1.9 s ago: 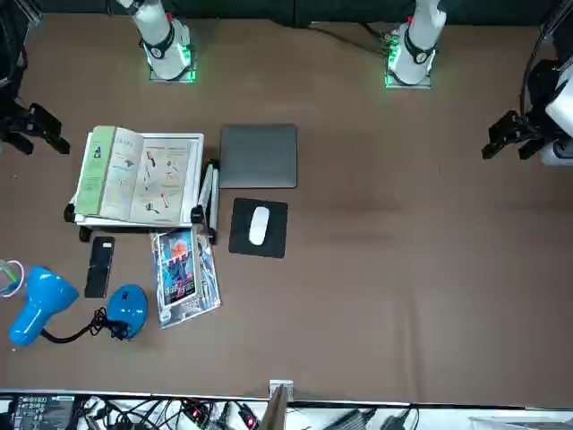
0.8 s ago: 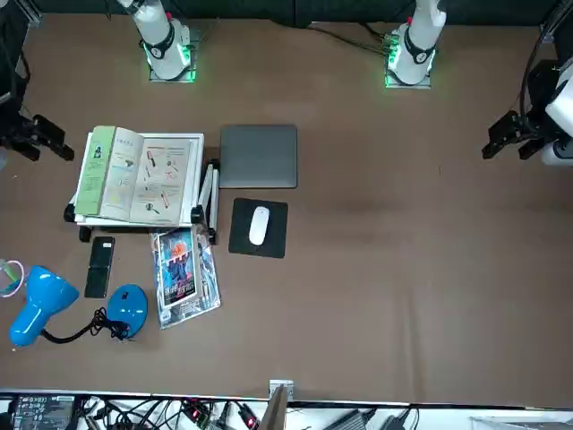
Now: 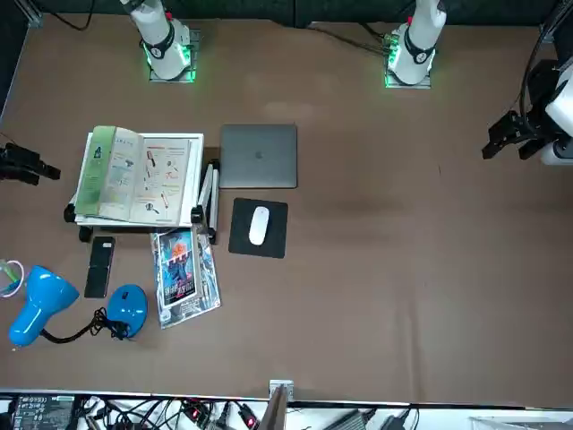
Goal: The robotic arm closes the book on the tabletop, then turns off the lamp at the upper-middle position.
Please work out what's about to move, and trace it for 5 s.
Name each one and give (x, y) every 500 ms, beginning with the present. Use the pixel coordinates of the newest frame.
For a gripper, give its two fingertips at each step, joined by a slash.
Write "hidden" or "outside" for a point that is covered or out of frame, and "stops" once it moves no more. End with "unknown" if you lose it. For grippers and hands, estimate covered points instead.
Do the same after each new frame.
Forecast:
left gripper: (59, 176)/(38, 182) (60, 183)/(49, 188) (67, 185)/(58, 191) (74, 188)/(68, 194) (77, 190)/(72, 195) (81, 191)/(76, 196) (88, 193)/(82, 198) (96, 196)/(91, 199) (99, 198)/(95, 200) (102, 200)/(99, 201) (105, 190)/(102, 193)

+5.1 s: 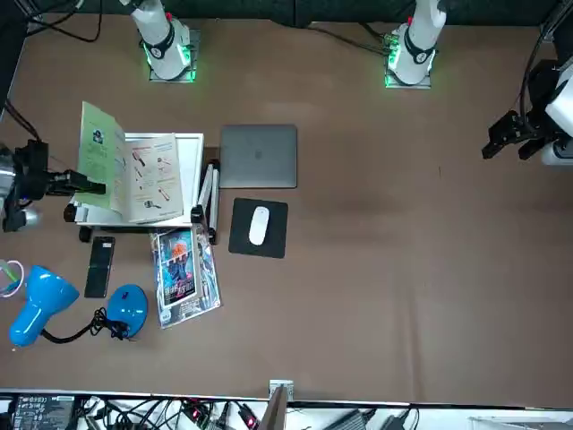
green-covered illustrated book: (127, 171) (133, 172) (142, 170) stops
left gripper: (106, 188)/(103, 191) (118, 186)/(116, 189) (130, 186)/(127, 189) (145, 185)/(142, 188) (158, 190)/(155, 193) (164, 193)/(160, 196) (170, 190)/(165, 193) (177, 192)/(168, 196) (181, 199)/(167, 205) (169, 214)/(154, 218) (156, 228)/(143, 232)

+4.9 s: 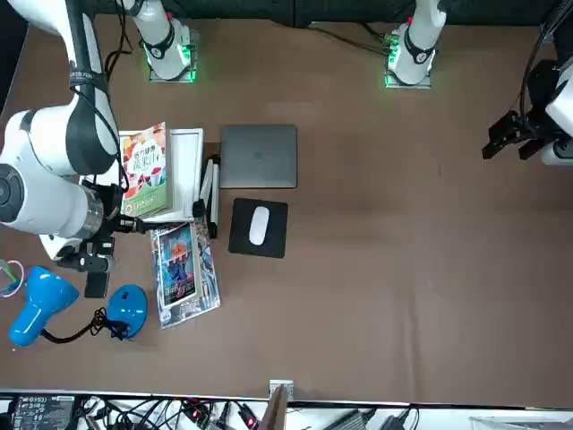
left gripper: (159, 226)/(143, 228) (141, 238)/(143, 247) (144, 247)/(143, 257) (149, 252)/(148, 263) (150, 252)/(145, 265) (151, 254)/(143, 269) (147, 257)/(139, 271) (145, 260)/(137, 276) (144, 264)/(136, 279) stops

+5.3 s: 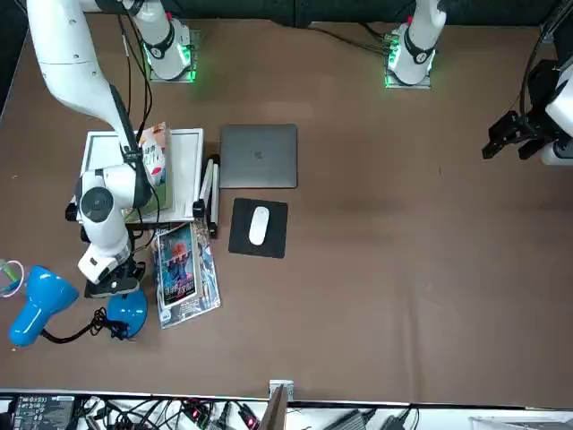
left gripper: (146, 268)/(137, 283) (145, 267)/(136, 282) (144, 267)/(135, 282) (145, 268)/(136, 283) (146, 268)/(137, 284) (146, 269)/(137, 284) (147, 269)/(138, 284) (153, 268)/(144, 283) (160, 267)/(152, 282) (166, 266)/(158, 281) (146, 239)/(130, 247)

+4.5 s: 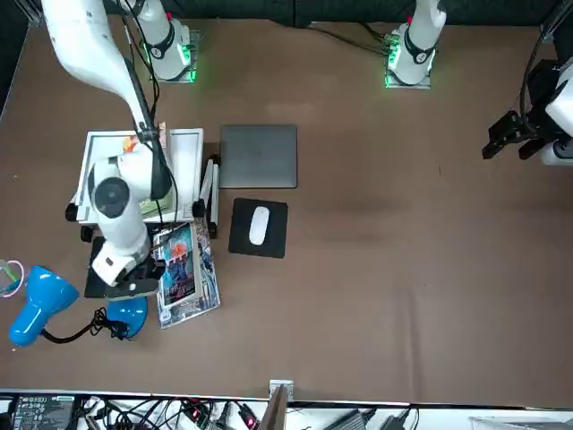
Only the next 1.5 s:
left gripper: (166, 266)/(158, 281) (146, 239)/(130, 247) (127, 211)/(103, 213) (114, 193)/(85, 190)

